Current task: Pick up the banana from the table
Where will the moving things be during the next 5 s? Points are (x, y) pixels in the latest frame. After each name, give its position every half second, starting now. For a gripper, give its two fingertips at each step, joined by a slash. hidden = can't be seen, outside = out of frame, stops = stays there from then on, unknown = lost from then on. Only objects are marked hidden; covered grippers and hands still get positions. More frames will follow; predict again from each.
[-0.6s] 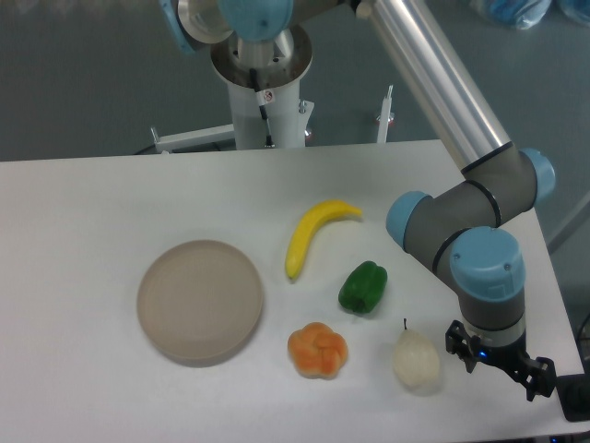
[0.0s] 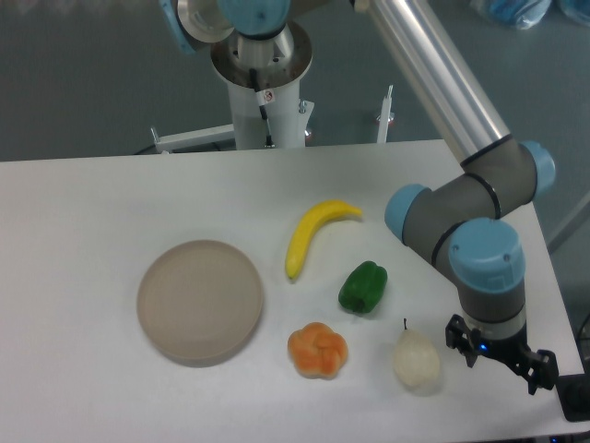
yellow banana: (314, 231) (314, 231) (314, 231) (314, 231) (314, 231) (314, 231) (314, 231) (316, 231) (319, 233) (332, 232) (383, 229)
gripper: (532, 390)/(475, 364) (512, 326)/(455, 302) (453, 265)/(403, 241) (382, 232)/(337, 212) (336, 221)/(297, 200) (327, 228)/(289, 206) (327, 237)/(289, 215) (321, 238)/(284, 215) (311, 234)/(300, 228) (322, 236)/(311, 230) (383, 225)/(371, 220)

